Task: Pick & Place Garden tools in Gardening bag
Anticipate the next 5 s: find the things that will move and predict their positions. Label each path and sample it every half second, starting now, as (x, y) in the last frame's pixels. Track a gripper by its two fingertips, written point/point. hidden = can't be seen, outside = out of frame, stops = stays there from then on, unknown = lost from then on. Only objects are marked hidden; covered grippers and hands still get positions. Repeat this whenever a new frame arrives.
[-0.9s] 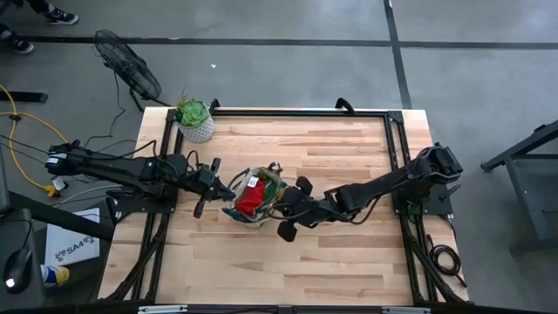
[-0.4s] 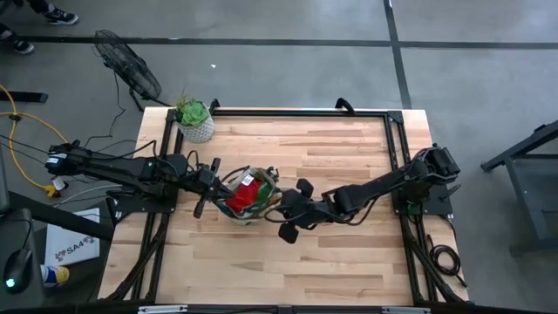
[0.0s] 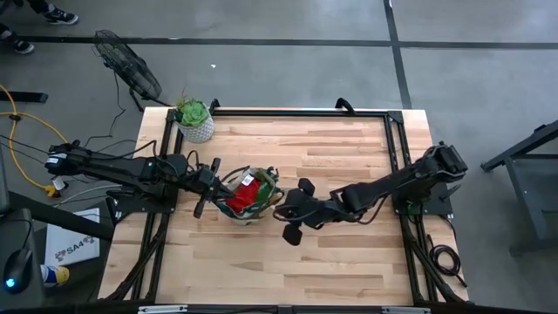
robot's left gripper: (236, 197)/(236, 197) (235, 197)/(235, 197) (235, 197)/(235, 197) (235, 197)/(235, 197) (235, 197)/(235, 197) (235, 197)/(235, 197) (235, 197)/(235, 197) (235, 197)/(235, 197) (231, 195)/(231, 195) (204, 193)/(204, 193) (207, 191)/(207, 191)
robot's right gripper: (275, 211)/(276, 209) (299, 211)/(299, 208) (332, 196)/(332, 193) (341, 191)/(340, 188) (341, 193)/(340, 190) (347, 192)/(346, 188) stops

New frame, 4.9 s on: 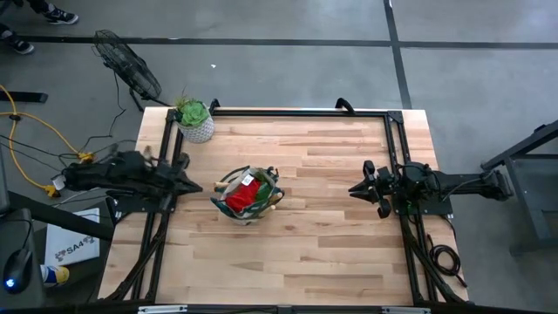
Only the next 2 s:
robot's left gripper: (202, 190)/(202, 190) (215, 193)/(215, 193) (219, 188)/(219, 188) stops

